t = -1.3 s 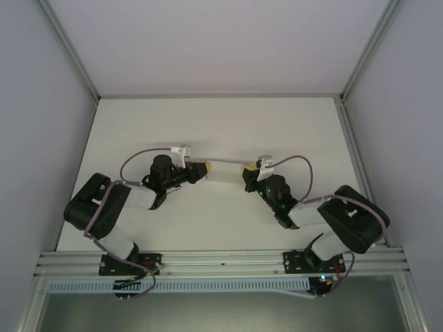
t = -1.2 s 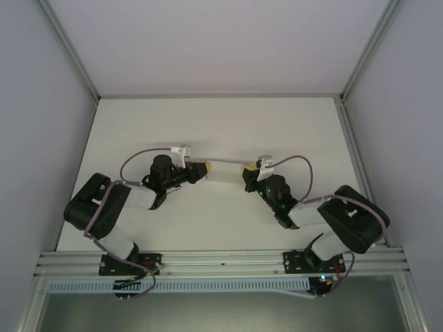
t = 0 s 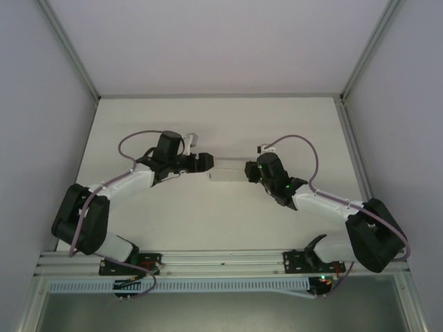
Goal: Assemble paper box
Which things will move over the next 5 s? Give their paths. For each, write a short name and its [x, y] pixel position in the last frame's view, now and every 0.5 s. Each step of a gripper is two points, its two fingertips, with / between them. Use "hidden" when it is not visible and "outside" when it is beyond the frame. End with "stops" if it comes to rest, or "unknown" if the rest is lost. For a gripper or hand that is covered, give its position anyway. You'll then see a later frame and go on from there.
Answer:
white paper box: [229, 170] [230, 170] [231, 169] [231, 168] [231, 167] [231, 165] [231, 165] [231, 161] [233, 167] [235, 172] [235, 172]
robot's left gripper: [201, 162]/[214, 160] [202, 164]/[211, 162] [208, 166]/[214, 165] [214, 165]/[214, 165] [214, 164]/[215, 164] [204, 150]/[218, 148] [167, 141]/[190, 138] [157, 153]/[181, 150] [153, 154]/[178, 151] [150, 155]/[175, 151] [138, 149]/[164, 144]
robot's right gripper: [248, 163]/[253, 163] [248, 162]/[253, 163] [249, 162]/[254, 162] [253, 161]/[255, 161] [254, 161]/[255, 161] [246, 151]/[261, 152] [227, 159]/[242, 141] [231, 167]/[234, 155] [229, 166]/[229, 156] [236, 176]/[237, 158] [241, 177]/[250, 151]

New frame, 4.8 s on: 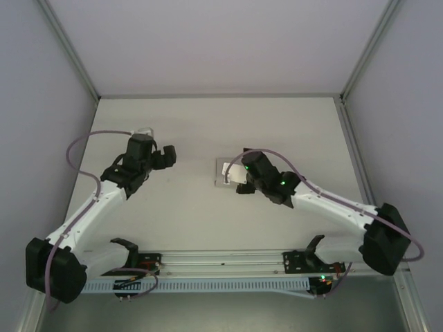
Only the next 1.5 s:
robot's left gripper: [144, 153]/[170, 148] [115, 154]/[140, 147] [111, 151]/[136, 145] [111, 145]/[136, 141]
robot's right gripper: [237, 178]/[242, 154] [278, 151]/[303, 143] [289, 157]/[313, 156] [295, 150]/[318, 152]

